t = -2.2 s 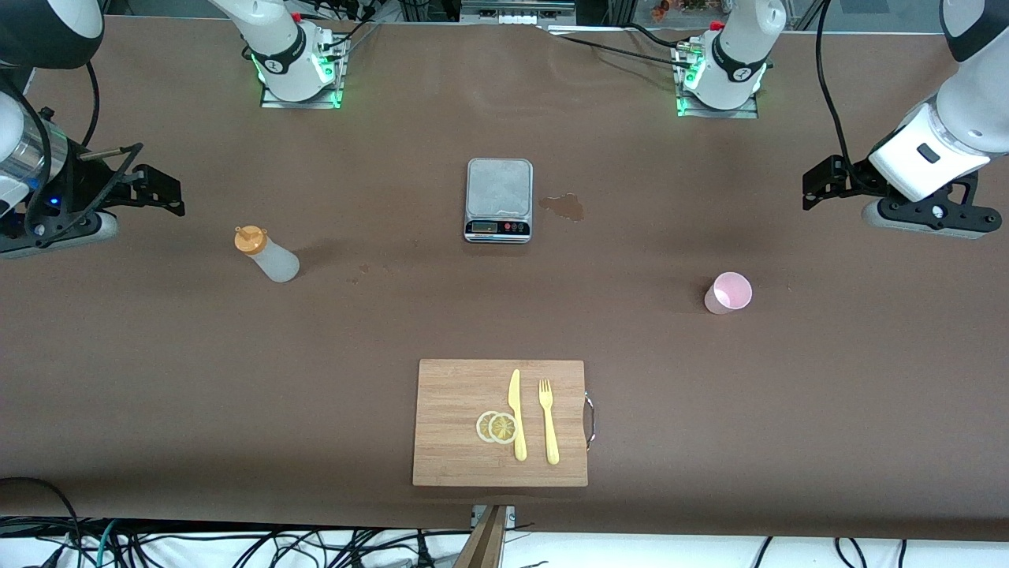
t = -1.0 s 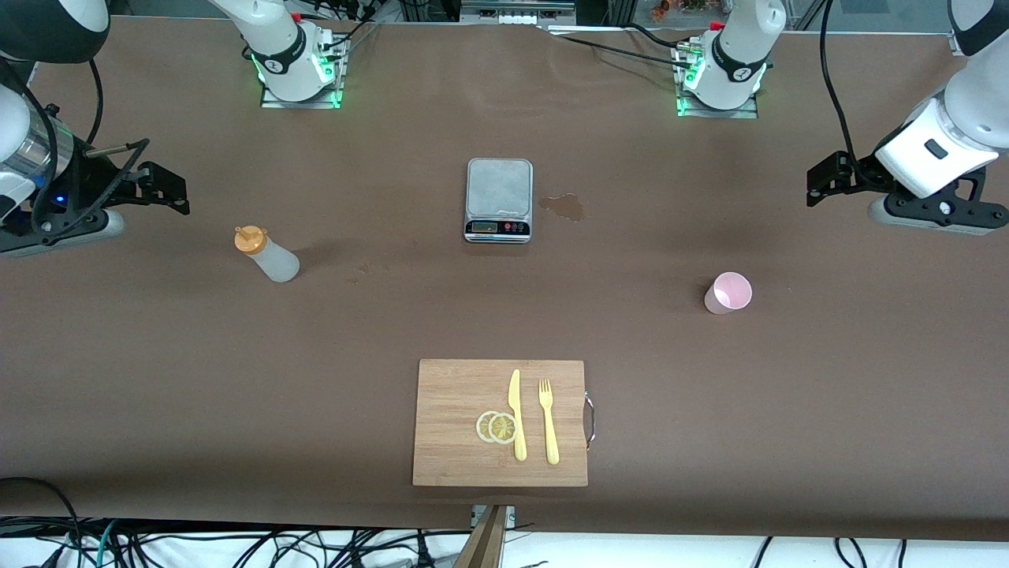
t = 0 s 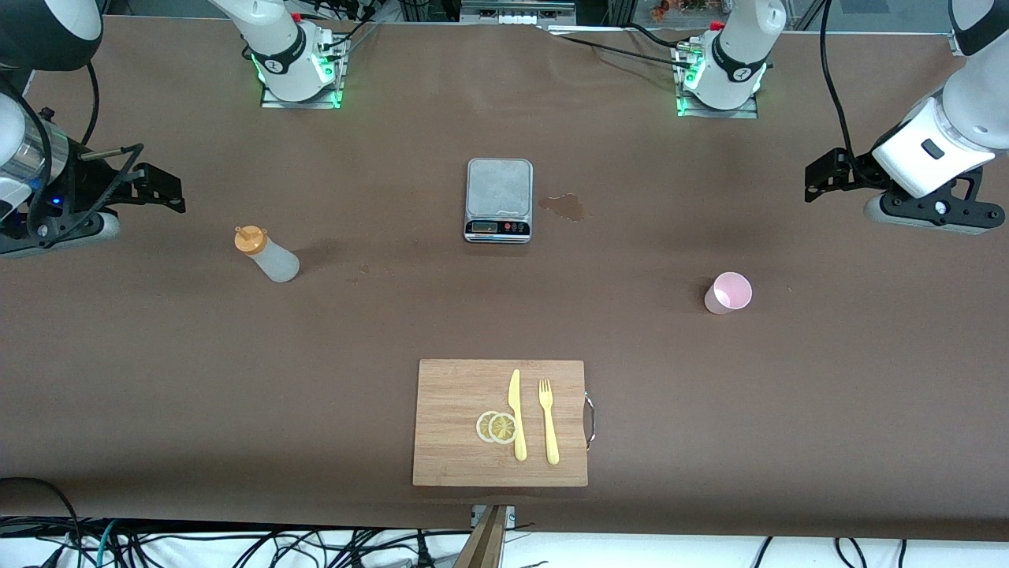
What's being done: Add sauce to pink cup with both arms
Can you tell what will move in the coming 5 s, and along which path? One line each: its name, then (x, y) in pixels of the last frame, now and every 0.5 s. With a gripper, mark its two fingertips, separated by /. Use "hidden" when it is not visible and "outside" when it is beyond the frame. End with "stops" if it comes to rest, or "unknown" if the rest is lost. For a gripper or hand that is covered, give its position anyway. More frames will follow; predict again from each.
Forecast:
pink cup: (727, 293) (727, 293) (727, 293) (727, 293) (727, 293) (727, 293) (717, 285) (659, 260) hidden hidden hidden
robot's left gripper: (809, 196)/(871, 205) (804, 192)/(865, 200) (760, 240)/(812, 248) (734, 279)/(780, 288) (732, 288)/(775, 301) (735, 288)/(757, 295) (742, 293)/(745, 294) (671, 263)/(673, 264) (588, 217)/(590, 217) (521, 169)/(524, 170) (511, 173)/(515, 174)

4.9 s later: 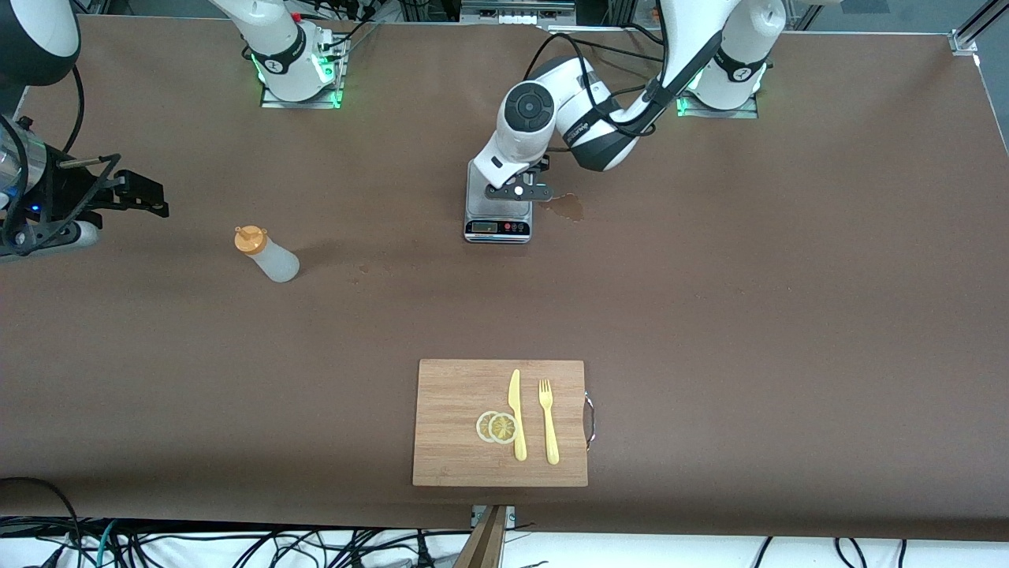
robot's left gripper: (512, 171)/(514, 172) (500, 174)/(526, 174) (525, 150)/(575, 147) (611, 190)/(665, 191) (754, 210)/(815, 215) (790, 206)/(851, 208) (793, 207)/(856, 209) (780, 204)/(843, 209) stops
robot's right gripper: (102, 223)/(164, 212) (114, 231)/(173, 220) (120, 231)/(178, 211) (144, 239)/(194, 207) (184, 253)/(214, 208) (191, 259)/(208, 211) (209, 265)/(216, 218) (240, 260)/(238, 216) (252, 260)/(247, 218) (265, 266)/(260, 226) (288, 271)/(282, 232)

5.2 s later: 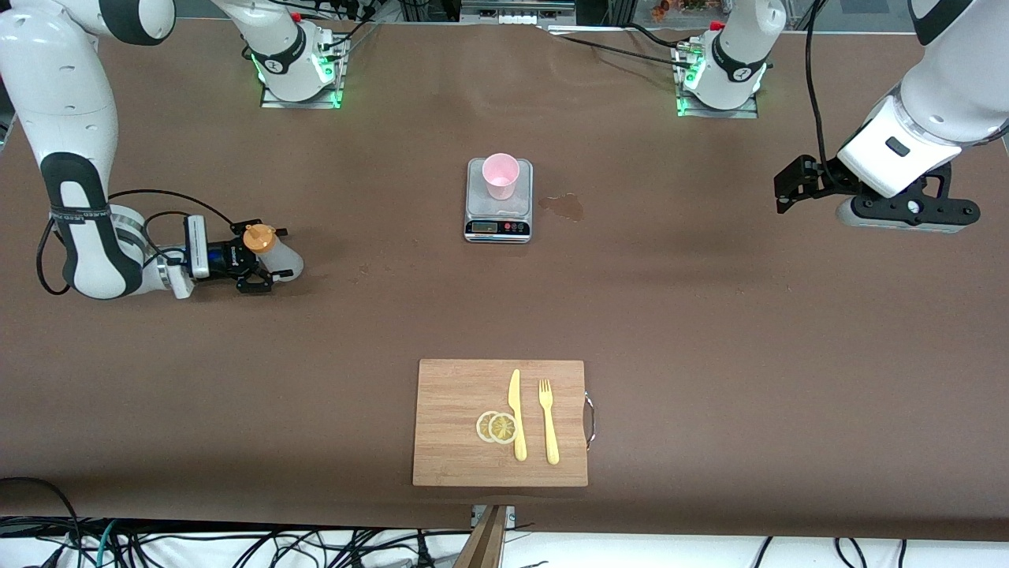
sauce bottle with orange cap: (274, 252) (279, 249) (279, 252) (287, 252) (302, 250) (339, 241) (354, 218) (372, 197) (396, 182) (414, 173) (420, 171)
robot's right gripper: (293, 270)/(287, 232) (301, 258)/(295, 229) (302, 252)/(299, 238) (303, 255)/(300, 242) (331, 254)/(328, 243) (365, 246)/(362, 235) (366, 221)/(364, 210) (386, 204)/(384, 194) (402, 191)/(400, 180) (420, 176)/(420, 165) (422, 172)/(422, 162)

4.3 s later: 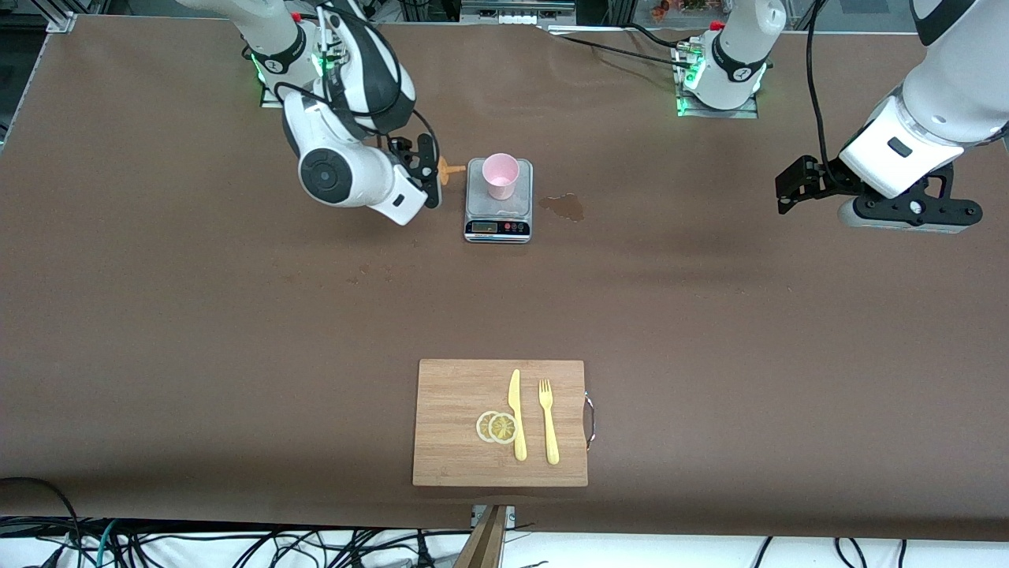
sauce bottle with orange cap: (411, 174) (418, 171) (424, 169) (428, 167) (433, 163) (436, 162) (434, 164) (432, 166) (433, 165) (435, 164) (418, 175)
robot's right gripper: (415, 181)/(414, 170) (421, 173)/(421, 162) (427, 173)/(427, 162) (428, 173)/(428, 162) (435, 168)/(436, 158) (438, 168)/(438, 158) (432, 173)/(432, 163) (430, 178)/(430, 168) (434, 178)/(435, 168) (438, 172)/(439, 162) (428, 177)/(428, 166)

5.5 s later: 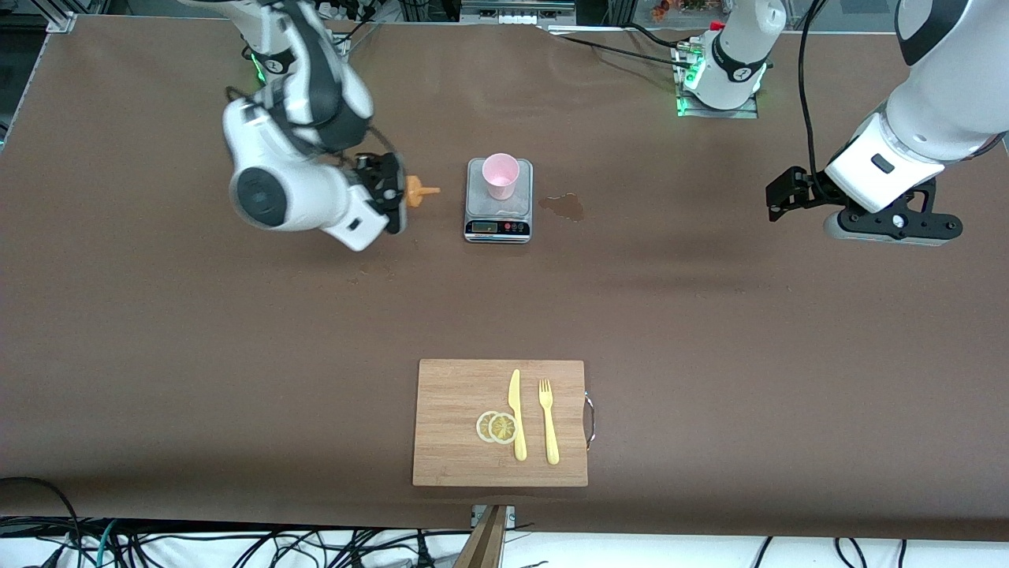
sauce bottle with orange cap: (388, 194) (296, 207) (246, 216) (267, 222) (287, 228) (296, 230) stops
robot's right gripper: (387, 199)/(387, 188) (317, 211)/(314, 200) (273, 218)/(269, 208) (293, 224)/(290, 215) (315, 228)/(312, 219) (318, 239)/(309, 210) (287, 243)/(275, 206) (225, 248)/(211, 207) (173, 241)/(171, 189) (139, 235)/(168, 189) (118, 201)/(172, 175)

